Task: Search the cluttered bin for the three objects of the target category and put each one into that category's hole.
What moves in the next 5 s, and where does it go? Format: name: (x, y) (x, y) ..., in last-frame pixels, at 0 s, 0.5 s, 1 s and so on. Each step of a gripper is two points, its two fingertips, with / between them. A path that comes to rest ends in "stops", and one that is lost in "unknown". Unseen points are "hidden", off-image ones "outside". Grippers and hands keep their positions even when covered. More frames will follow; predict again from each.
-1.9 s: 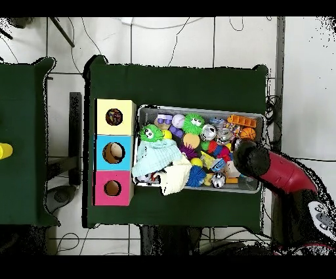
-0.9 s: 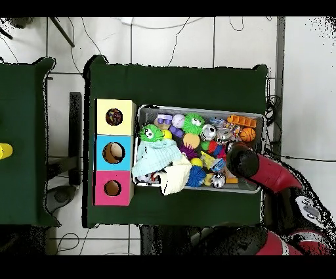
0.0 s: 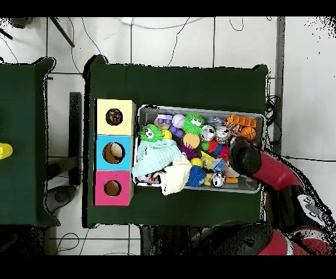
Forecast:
gripper: (236, 137)/(246, 139) (236, 137)/(246, 139) (239, 137)/(239, 137) (234, 134)/(234, 134) (227, 130)/(227, 130) (220, 127)/(220, 127) (219, 131)/(219, 131) (220, 131)/(230, 133) (221, 131)/(231, 134) (223, 134)/(232, 140) (233, 145)/(241, 151)

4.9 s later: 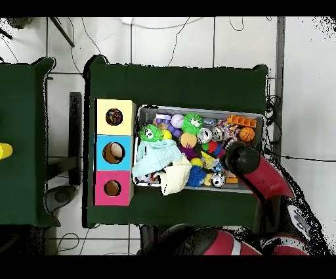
gripper: (232, 144)/(240, 150) (238, 156)/(245, 162) (240, 151)/(247, 158) (241, 152)/(248, 159) (241, 154)/(249, 161) (241, 151)/(249, 157) (244, 139)/(252, 145) (236, 129)/(244, 135) (225, 122)/(234, 127) (220, 117)/(229, 122) (219, 115)/(228, 121)

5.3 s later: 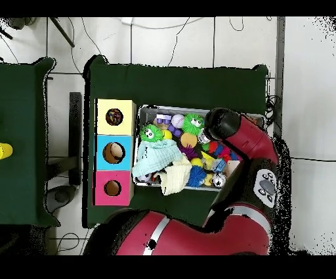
multicolored rope toy: hidden hidden hidden (229, 129) (229, 129) (229, 129) (227, 128) (221, 127) (215, 125) (209, 122) (190, 118)
crushed silver can: hidden hidden (218, 134) (218, 134) (218, 134) (218, 134) (218, 135) hidden hidden hidden (225, 137)
gripper: (219, 118)/(228, 123) (219, 122)/(228, 127) (226, 124)/(234, 130) (233, 124)/(241, 130) (227, 122)/(235, 128) (226, 122)/(233, 128) (229, 124)/(229, 124) (224, 126)/(225, 126) (219, 127)/(219, 127) (217, 122)/(217, 122) (204, 118)/(205, 118)

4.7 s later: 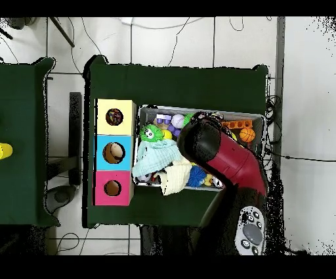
multicolored rope toy: (208, 121) (182, 117) (151, 122) (126, 110) hidden (102, 92) (105, 95) (106, 98) (102, 103) hidden hidden
gripper: (214, 120)/(214, 120) (191, 117)/(191, 117) (155, 126)/(155, 126) (134, 121)/(134, 121) (128, 95)/(128, 95) (125, 79)/(126, 79) (127, 85)/(127, 85) (127, 84)/(127, 84) (122, 89)/(122, 89) (122, 95)/(123, 95) (129, 98)/(129, 98)

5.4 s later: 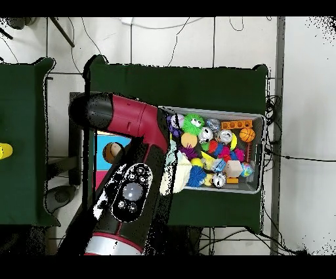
multicolored rope toy: hidden (120, 113) (119, 116) (116, 117) (113, 118) (112, 118) (112, 118) (112, 118) (112, 117) hidden hidden
gripper: (133, 105)/(133, 105) (134, 112)/(134, 112) (131, 116)/(131, 116) (126, 117)/(126, 117) (121, 118)/(121, 118) (115, 119)/(116, 119) (115, 120)/(115, 120) (115, 120)/(115, 120) (114, 115)/(114, 115) (124, 112)/(124, 112) (123, 113)/(123, 113)

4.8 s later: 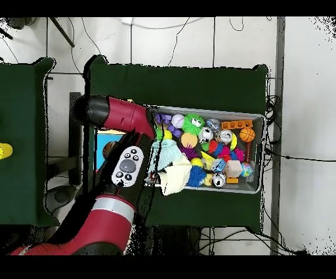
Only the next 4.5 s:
gripper: (123, 113)/(123, 113) (123, 113)/(126, 115) (122, 113)/(126, 115) (122, 113)/(126, 115) (120, 113)/(125, 116) (118, 112)/(124, 115) (118, 113)/(123, 116) (121, 113)/(121, 113) (120, 112)/(121, 113) (116, 111)/(123, 114)

